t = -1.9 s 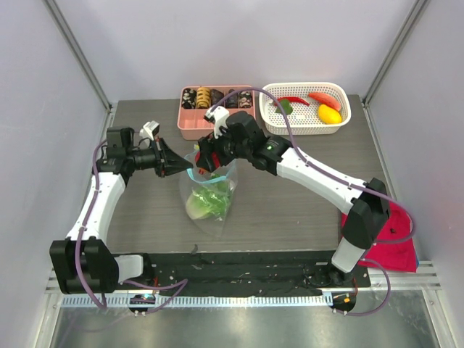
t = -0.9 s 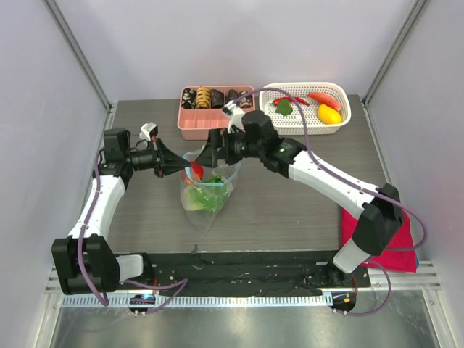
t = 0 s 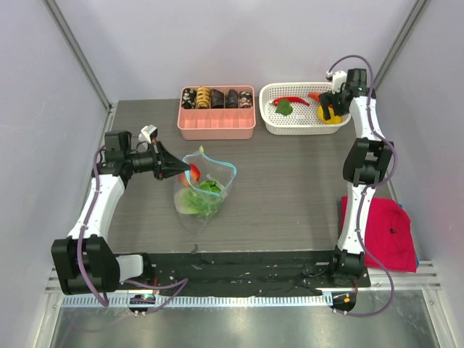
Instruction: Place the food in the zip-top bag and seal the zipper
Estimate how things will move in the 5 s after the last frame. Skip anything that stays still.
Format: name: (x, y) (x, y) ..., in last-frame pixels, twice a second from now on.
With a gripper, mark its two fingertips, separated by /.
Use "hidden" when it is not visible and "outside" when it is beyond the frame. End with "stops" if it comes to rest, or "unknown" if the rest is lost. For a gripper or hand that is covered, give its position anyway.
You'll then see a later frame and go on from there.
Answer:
red apple: (191, 175) (192, 175) (193, 176) (192, 178) (192, 178) (192, 178) (190, 178) (186, 180) (182, 182) stops
yellow mango: (329, 115) (331, 116) (322, 115) (312, 109) (299, 75) (251, 129) (217, 177) (204, 168) (197, 178) stops
watermelon slice: (325, 100) (325, 100) (323, 105) (324, 110) stops
right gripper: (326, 120)/(339, 115) (323, 121)/(334, 116) (319, 124)/(328, 119) (309, 117)/(319, 115) (295, 86)/(307, 94) (251, 140)/(264, 140) (220, 187)/(232, 180) (202, 176)/(215, 170) (193, 174)/(209, 168) (278, 115)/(296, 114) (315, 98)/(331, 98)

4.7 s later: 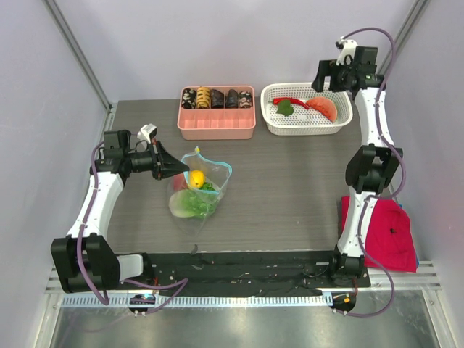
watermelon slice: (322, 109) (321, 109) (320, 109) (312, 109) (314, 101) (318, 71) (248, 136) (218, 167) (201, 181) (194, 183) (191, 186)
right gripper: (315, 90)/(333, 91) (315, 104)/(330, 103) (315, 116)/(326, 114) (313, 121)/(321, 119) (317, 114)/(324, 112) (320, 88)/(328, 90) (261, 145)/(267, 141) (223, 167)/(232, 169) (200, 177)/(215, 185) (206, 168)/(224, 175) (258, 114)/(274, 112)

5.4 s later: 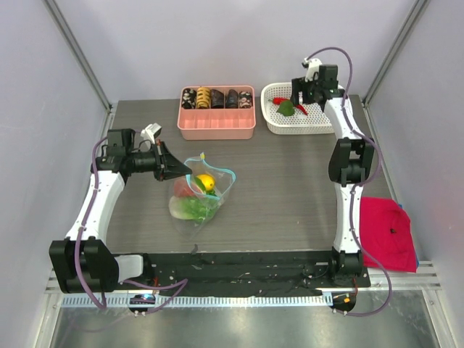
red chili pepper: (289, 104) (289, 104) (289, 103) (288, 98) (300, 76) (300, 87) (284, 104) (245, 129) (229, 171) (211, 182) (203, 185)
green broccoli piece: (286, 109) (287, 109) (287, 109) (290, 112) (305, 93) (308, 103) (296, 116) (270, 118) hidden hidden hidden
white perforated basket: (307, 107) (307, 107) (307, 107) (308, 106) (313, 97) (302, 107) stops
right gripper: (294, 105)/(307, 104) (292, 113)/(302, 112) (293, 117)/(300, 115) (297, 114)/(301, 113) (313, 95)/(316, 97) (314, 103)/(318, 104) (300, 113)/(303, 115) (263, 126)/(266, 130) (240, 157)/(243, 162) (220, 167)/(223, 173) (213, 170)/(216, 177)

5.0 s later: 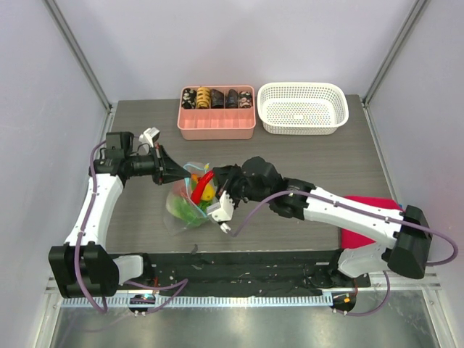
clear zip-top bag: (192, 197) (193, 188) (200, 193) (197, 194) (201, 191) (202, 191) (205, 191) (208, 191) (211, 191) (214, 191) (217, 191)
green lettuce head: (186, 209) (186, 195) (197, 208) (195, 209) (195, 206) (197, 206) (200, 206) (203, 206) (206, 205) (208, 205) (211, 205)
yellow mango: (205, 191) (207, 183) (205, 176) hidden hidden hidden hidden hidden hidden hidden (232, 179)
watermelon slice: (188, 187) (194, 176) (188, 195) (184, 194) (187, 192) (190, 190) (194, 190) (198, 189) (202, 189) (206, 188) (210, 188)
red chili pepper: (202, 186) (207, 179) (220, 167) (210, 163) (201, 160) (202, 162) (206, 164) (210, 166) (214, 168) (218, 170) (222, 172)
left gripper: (191, 175)/(191, 177) (191, 173)/(191, 175) (191, 168)/(190, 170) (192, 168)/(191, 170) (191, 166)/(190, 168) (189, 170)/(188, 172) (187, 175)/(186, 177) (185, 180)/(184, 182) (183, 185)/(182, 188) (181, 190)/(181, 193) (180, 195)/(179, 198)
right gripper: (212, 170)/(215, 177) (217, 166)/(218, 173) (227, 163)/(228, 169) (217, 159)/(219, 165) (206, 157)/(209, 164) (208, 161)/(210, 167) (215, 163)/(217, 170) (222, 166)/(223, 172) (228, 168)/(230, 174) (235, 171)/(236, 177) (241, 173)/(242, 179)

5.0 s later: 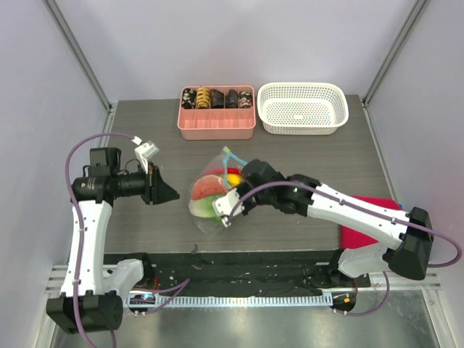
clear zip-top bag: (217, 191) (216, 190) (216, 190) (216, 189) (215, 188) (215, 187) (215, 186) (214, 185) stops
green lettuce head: (211, 205) (212, 204) (213, 203) (214, 202) (215, 200) (216, 199) (217, 198) (218, 197) (219, 196) stops
yellow mango: (232, 179) (229, 179) (225, 178) (222, 177) (219, 177) (215, 176) (212, 176) (209, 175) (205, 175) (202, 174) (199, 173)
watermelon slice: (210, 188) (210, 186) (210, 184) (211, 182) (211, 180) (211, 179) (212, 177) (212, 175) (212, 173) (213, 171) (213, 169)
red chili pepper: (222, 172) (220, 170) (217, 169) (215, 168) (213, 166) (211, 165) (208, 163) (206, 162) (204, 161) (201, 159) (199, 158)
left gripper: (180, 195)/(179, 198) (181, 190)/(179, 194) (181, 186)/(179, 189) (182, 181)/(179, 185) (183, 176)/(178, 180) (184, 171)/(178, 176) (184, 167)/(178, 172) (185, 162)/(178, 167) (186, 157)/(178, 163) (187, 152)/(178, 158) (188, 148)/(178, 154)
right gripper: (241, 173)/(242, 179) (240, 170)/(243, 176) (240, 167)/(243, 173) (239, 165)/(244, 170) (239, 162)/(244, 167) (239, 159)/(245, 164) (238, 156)/(245, 160) (238, 153)/(246, 157) (237, 150)/(246, 154) (237, 147)/(247, 151) (236, 144)/(247, 148)

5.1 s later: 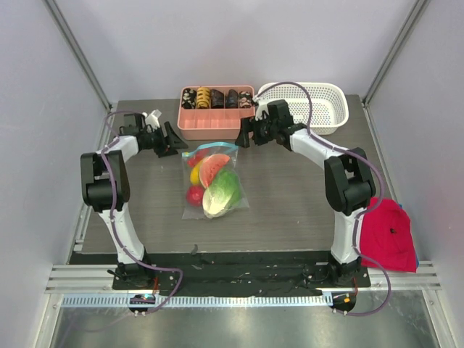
clear zip-top bag: (213, 182) (213, 182) (213, 183) (215, 189) (215, 198) (219, 196) (220, 200) (220, 201) (221, 200) (245, 193) (239, 190)
green lettuce head: (221, 193) (221, 193) (221, 193) (224, 198) (227, 205) (231, 211) (233, 214) (233, 215) (234, 215) (249, 201) (249, 201)
red apple: (195, 195) (195, 195) (195, 196) (198, 203) (201, 214) (199, 219) (199, 221) (199, 223) (200, 223) (222, 212) (219, 204)
yellow mango: (198, 173) (198, 173) (198, 173) hidden (200, 193) (208, 192) (211, 193) (210, 195) (211, 195) (231, 192) (230, 186)
watermelon slice: (213, 169) (213, 169) (213, 169) (209, 175) (208, 189) (223, 210) (223, 215) (224, 216) (226, 215) (240, 207) (242, 207)
red chili pepper: (199, 157) (199, 157) (200, 156) (207, 150) (203, 157) stops
green broccoli piece: hidden hidden hidden hidden hidden (227, 177) (230, 184) (229, 185) (230, 183) (249, 180) (249, 178)
left gripper: (188, 146)/(178, 153) (196, 149)/(186, 158) (200, 147)/(198, 150) (203, 151)/(201, 153) (205, 167)/(203, 170) (219, 187)/(217, 189) (219, 193)/(217, 195) (219, 195)/(217, 197) (217, 194)/(211, 196) (199, 146)/(182, 152) (203, 150)/(194, 164)
right gripper: (236, 144)/(247, 147) (232, 141)/(241, 144) (233, 139)/(236, 142) (233, 135)/(236, 137) (238, 134)/(243, 137) (238, 145)/(255, 149) (240, 169)/(256, 170) (237, 167)/(255, 167) (243, 166)/(247, 166) (257, 163)/(260, 165) (257, 164)/(260, 166)

